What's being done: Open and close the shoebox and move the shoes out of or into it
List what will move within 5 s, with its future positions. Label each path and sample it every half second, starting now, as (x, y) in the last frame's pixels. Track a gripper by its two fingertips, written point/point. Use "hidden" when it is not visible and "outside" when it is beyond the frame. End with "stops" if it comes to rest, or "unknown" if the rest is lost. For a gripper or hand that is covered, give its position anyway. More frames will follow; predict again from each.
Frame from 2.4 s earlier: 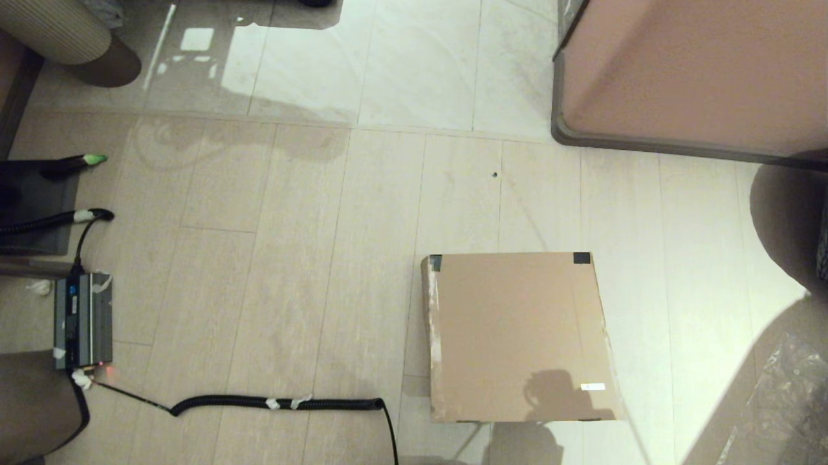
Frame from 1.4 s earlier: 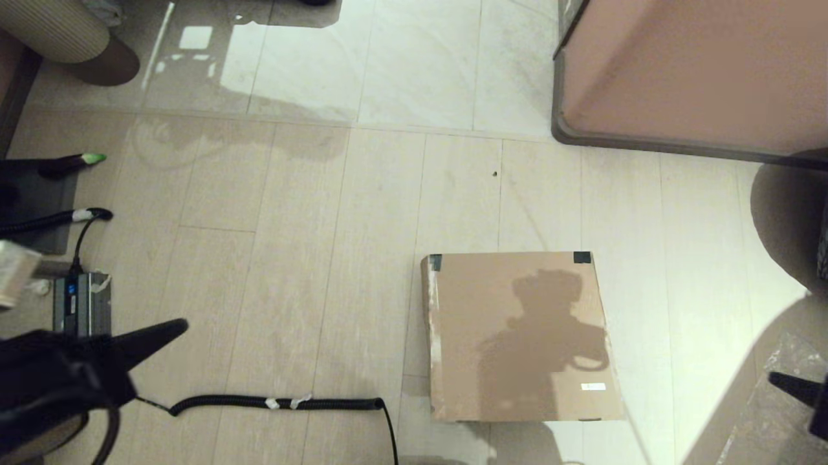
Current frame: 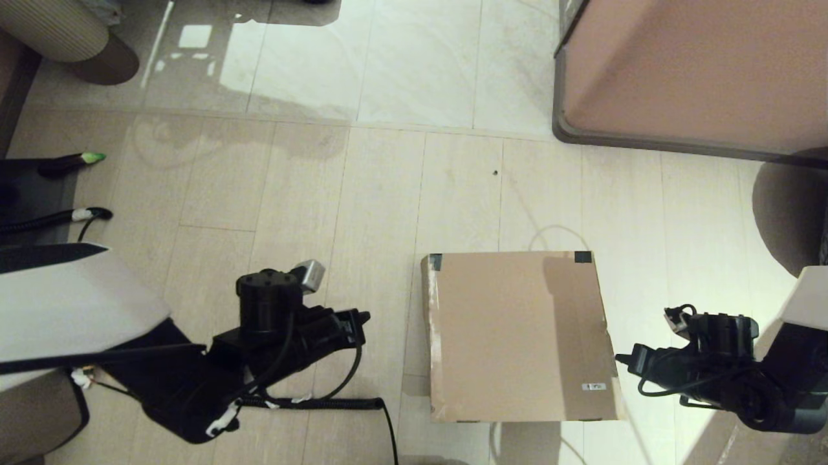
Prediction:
brown cardboard shoebox: (517, 337) (504, 336) (491, 334) (480, 333) (483, 334) (486, 335) (489, 336) (495, 343) (497, 346) (491, 348) (490, 343)
robot's left gripper: (363, 321)/(365, 321) (383, 332)/(385, 332) (358, 336)/(360, 336) (369, 343)/(370, 343) (384, 352)/(386, 352) (387, 358)/(388, 358) (389, 358)/(391, 357) (395, 360)/(396, 359) (390, 349)/(392, 348) (359, 321)/(361, 320) (344, 325)/(345, 324)
robot's right gripper: (618, 357)/(619, 358) (596, 375)/(598, 375) (567, 371)/(569, 371) (572, 369)/(574, 370) (574, 372)/(575, 373) (576, 377)/(577, 378) (567, 367)/(569, 368) (568, 375)/(569, 376) (572, 377)/(573, 378) stops

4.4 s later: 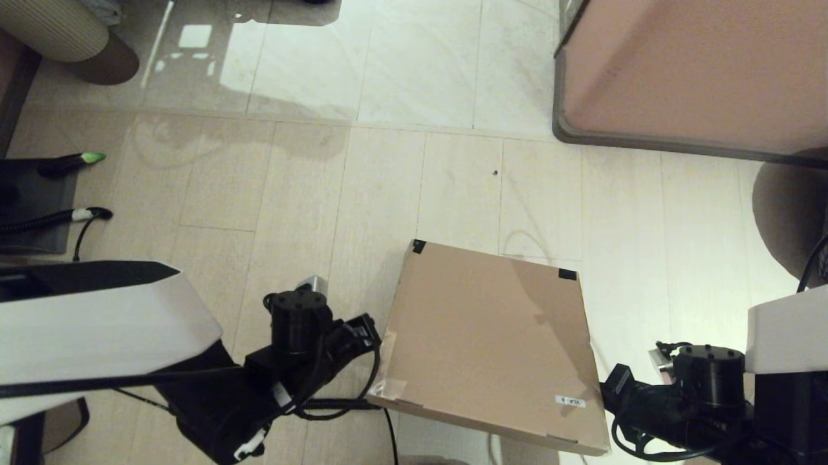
brown cardboard shoebox: (492, 349) (490, 344) (490, 337) (492, 319) (493, 272) (483, 260) (475, 273) stops
robot's left gripper: (368, 328)/(370, 328) (345, 323)/(346, 323) (341, 330)/(342, 329) (341, 328)/(342, 328) (336, 333)/(338, 333) (319, 337)/(321, 336) (231, 327)/(233, 326) (154, 382)/(157, 382) outside outside outside
robot's right gripper: (573, 384)/(574, 385) (574, 384)/(575, 386) (576, 359)/(577, 360) (591, 312)/(591, 314) (603, 242)/(602, 244) (604, 228)/(603, 230) (590, 282)/(591, 283) (628, 369)/(630, 368) (600, 375)/(602, 375) (547, 385)/(549, 385) (547, 397)/(549, 396)

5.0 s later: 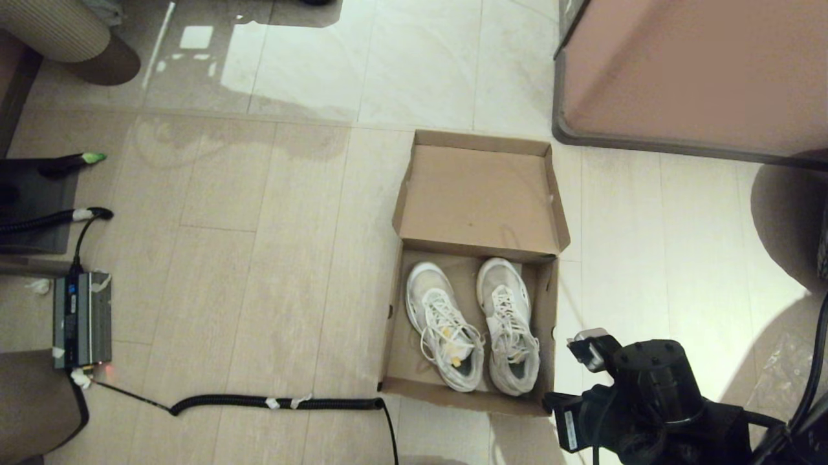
white sneaker: (444, 325) (444, 325) (444, 325) (444, 325) (444, 325) (444, 325) (444, 325) (443, 326) (442, 327) (447, 330) (461, 327)
robot's right gripper: (547, 397)/(549, 396) (544, 389)/(546, 389) (532, 398)/(534, 398) (521, 399)/(523, 398) (519, 406)/(528, 404) (490, 397)/(526, 389) (472, 377)/(516, 370) (471, 369)/(510, 363) (484, 364)/(494, 362) (489, 361)/(499, 359) (499, 351)/(510, 348)

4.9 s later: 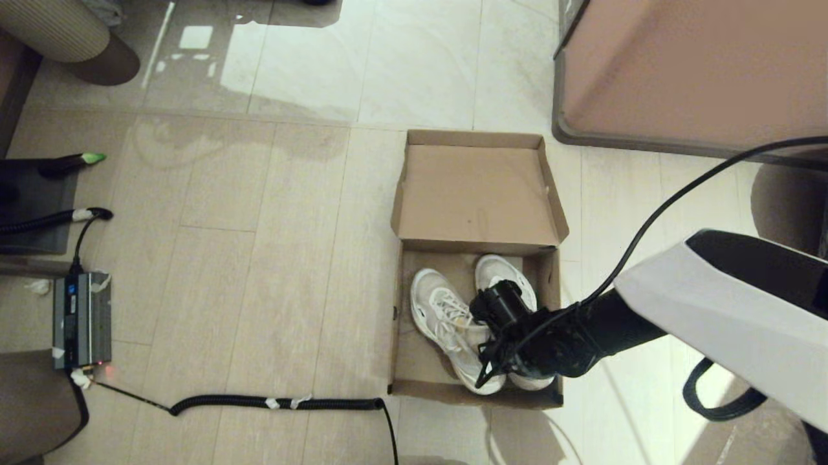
white sneaker: (455, 331) (498, 305) (540, 278) (593, 242) (630, 217) (613, 214) (600, 214) (603, 221) stops
white sneaker: (516, 322) (566, 298) (615, 275) (675, 244) (711, 226) (677, 227) (654, 231) (657, 238) stops
robot's right gripper: (497, 352)/(508, 350) (516, 340)/(528, 337) (557, 313)/(571, 310) (664, 243)/(679, 245) (704, 216)/(719, 220) (655, 227)/(666, 230) (642, 239)/(651, 241) (640, 244)/(666, 250) (646, 247)/(691, 257) (654, 243)/(708, 257) (656, 246)/(713, 265)

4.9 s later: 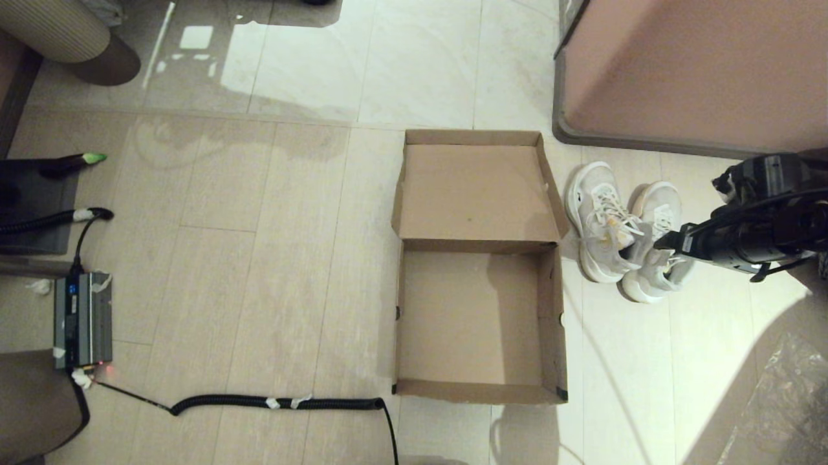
white sneaker: (603, 223) (603, 223) (603, 223) (603, 223) (604, 224) (611, 229) (619, 233) (635, 234) (665, 242) (635, 299) (575, 322)
white sneaker: (653, 243) (653, 243) (653, 243) (653, 243) (654, 243) (662, 247) (670, 251) (690, 253) (731, 273) (709, 327) (646, 343)
robot's right gripper: (656, 243)/(713, 260) (652, 244)/(708, 263) (643, 248)/(697, 266) (629, 242)/(680, 257) (628, 244)/(662, 253) (633, 256)/(642, 259) (634, 261)/(644, 264) (670, 252)/(681, 255) (713, 261)/(726, 265) (688, 327)/(701, 329) (623, 380)/(634, 377)

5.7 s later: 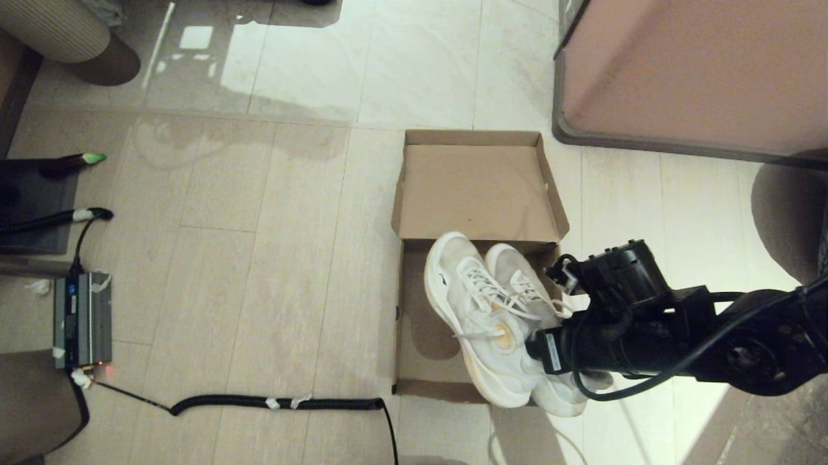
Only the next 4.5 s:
white sneaker: (484, 320) (466, 320) (461, 316) (462, 316) (461, 315) (454, 316) stops
white sneaker: (538, 329) (520, 329) (515, 326) (515, 328) (515, 327) (506, 323) stops
robot's left gripper: outside outside outside outside outside outside outside outside (78, 453)/(81, 454) (248, 291)/(250, 291)
robot's right gripper: (526, 344)/(536, 343) (504, 344)/(514, 342) (498, 339)/(508, 338) (496, 341)/(506, 340) (496, 339)/(508, 338) (487, 339)/(524, 336) (523, 316)/(564, 319) (637, 253)/(639, 253) (653, 238)/(655, 238) (614, 226)/(615, 227)

